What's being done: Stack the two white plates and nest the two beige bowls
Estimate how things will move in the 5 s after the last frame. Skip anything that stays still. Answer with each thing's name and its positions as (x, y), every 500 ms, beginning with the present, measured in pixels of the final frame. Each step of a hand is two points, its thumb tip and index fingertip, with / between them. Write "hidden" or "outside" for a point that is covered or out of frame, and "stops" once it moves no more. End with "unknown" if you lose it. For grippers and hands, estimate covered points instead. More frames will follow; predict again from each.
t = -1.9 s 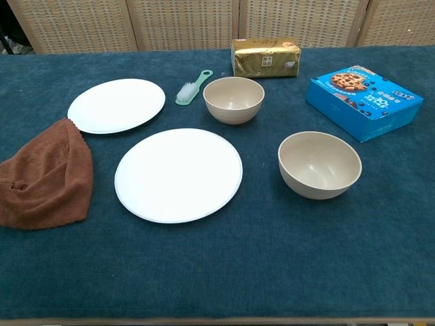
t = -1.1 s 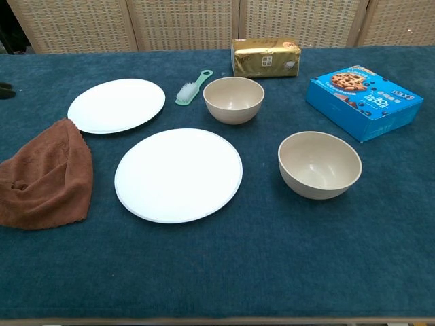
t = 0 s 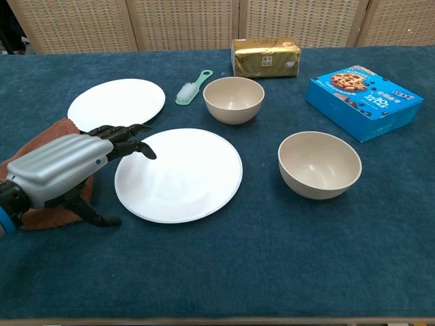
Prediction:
white plate: (178, 175) (185, 170) (187, 170) (188, 144) (158, 99) (118, 52) (110, 43) (105, 67) (94, 92) (101, 105) (113, 101)
left robot hand: (121, 221)/(155, 158) (136, 202)/(160, 172) (142, 192)/(149, 192) (137, 140)/(145, 141) (107, 66)/(115, 67) (70, 5)/(77, 6) (65, 7)/(71, 8) (58, 36)/(65, 38) (42, 76)/(48, 77) (54, 105)/(61, 105) (67, 117)/(80, 90)

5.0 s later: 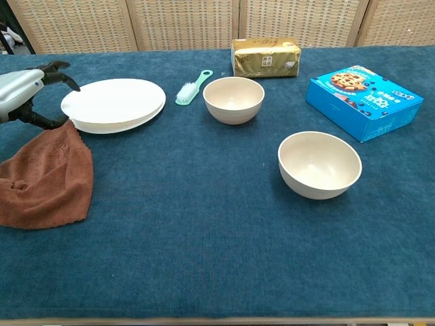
beige bowl: (234, 100) (234, 100) (234, 100) (234, 100) (234, 100) (234, 100) (234, 100) (234, 100) (226, 97) (237, 86) (275, 78)
left robot hand: (67, 117)/(80, 90) (50, 119)/(59, 61) (21, 109)/(30, 44) outside outside outside outside outside outside outside outside
right robot hand: outside outside outside outside (392, 105)/(336, 15) (312, 106)/(264, 42) (263, 112)/(228, 69) (258, 114)/(241, 92) (244, 104)/(236, 94) (255, 82)/(248, 71) (304, 76)/(295, 63)

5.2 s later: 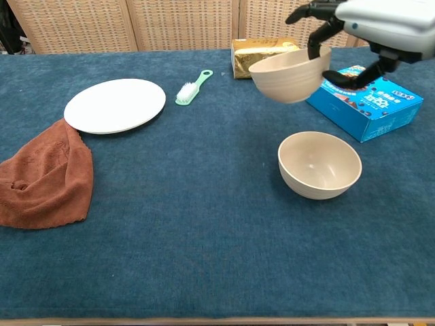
beige bowl: (290, 75) (322, 104) (318, 132) (314, 142) (323, 160) (322, 160) (322, 160) (321, 159) (321, 159) (319, 157) (316, 154)
right robot hand: (324, 74)/(314, 60) (363, 106)/(354, 94) (361, 137)/(352, 126) (353, 148)/(341, 136) (354, 170)/(301, 129) (352, 187)/(289, 140) (334, 201)/(271, 165) (334, 214)/(274, 183) (334, 225)/(279, 201) (332, 230)/(276, 205) (331, 230)/(273, 203)

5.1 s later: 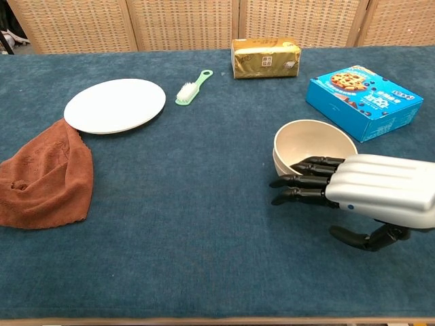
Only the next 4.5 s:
right robot hand: (330, 230)/(272, 203) (327, 208)/(264, 173) (327, 164)/(267, 124) (329, 140)/(273, 111) (314, 135)/(260, 124) (308, 149)/(258, 138) (309, 151)/(258, 145) (304, 140)/(249, 132) (330, 99)/(273, 75) outside

